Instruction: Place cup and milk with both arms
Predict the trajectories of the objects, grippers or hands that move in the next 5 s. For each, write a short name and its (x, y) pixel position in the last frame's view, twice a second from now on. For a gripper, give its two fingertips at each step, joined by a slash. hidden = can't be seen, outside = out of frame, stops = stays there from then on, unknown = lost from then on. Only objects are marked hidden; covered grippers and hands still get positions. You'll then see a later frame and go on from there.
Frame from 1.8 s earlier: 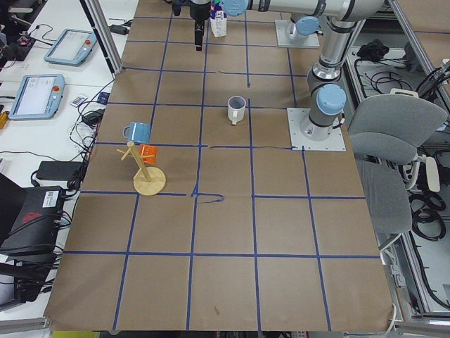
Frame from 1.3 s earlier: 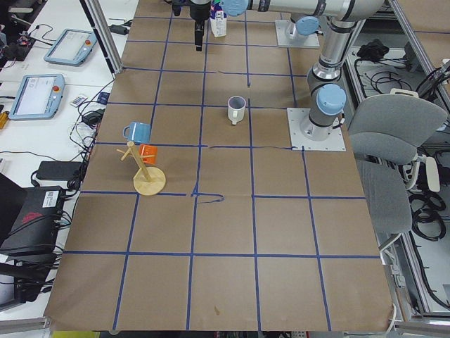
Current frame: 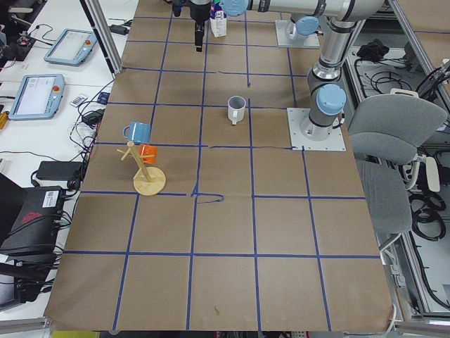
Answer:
robot's left gripper: (199, 52)/(200, 37) (200, 52)/(201, 37) (200, 52)/(201, 37) (200, 52)/(201, 37) (203, 57)/(204, 42) (215, 75)/(214, 61) (226, 90)/(219, 78) (236, 99)/(225, 90) (246, 107)/(233, 99) (250, 111)/(238, 103) (247, 111)/(242, 108)
robot's right gripper: outside outside outside outside outside outside outside (221, 7)/outside (221, 10)/(217, 3) stops

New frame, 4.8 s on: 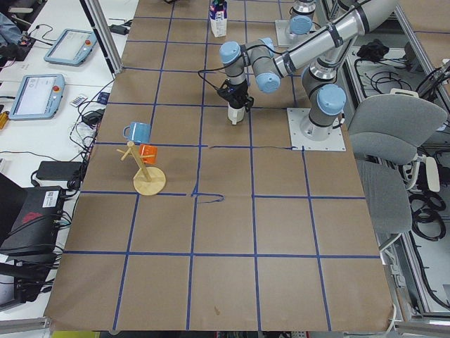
white mug: (236, 110) (232, 109) (227, 107) (222, 98) (217, 87) (219, 71) (221, 62) stops
white and blue milk carton: (219, 19) (213, 15) (208, 11) (205, 9) (203, 7) (203, 5) (203, 5) (204, 8) (206, 17) (210, 29) (213, 36)
robot's left gripper: (249, 112)/(241, 106) (244, 110)/(243, 110) (237, 108)/(236, 108) (225, 96)/(225, 95) (225, 75)/(224, 75) (227, 59)/(226, 59) (226, 59)/(226, 59) (229, 60)/(225, 59) (223, 53)/(210, 45) (211, 46)/(198, 35) (216, 45)/(210, 31)
robot's right gripper: (220, 9)/(217, 4) (217, 5)/(216, 2) outside outside outside outside outside outside (205, 3)/outside (209, 17)/(209, 14) (215, 30)/(214, 27)

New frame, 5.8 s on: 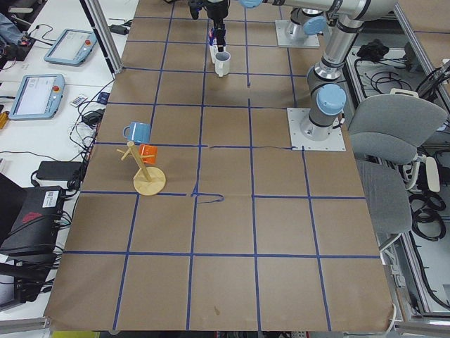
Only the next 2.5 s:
robot's left gripper: (221, 52)/(219, 38) (212, 53)/(210, 38) stops
robot's right gripper: (218, 36)/(218, 33) (218, 37)/(217, 34) (217, 37)/(216, 32) (211, 22)/(210, 14) (211, 2)/outside outside

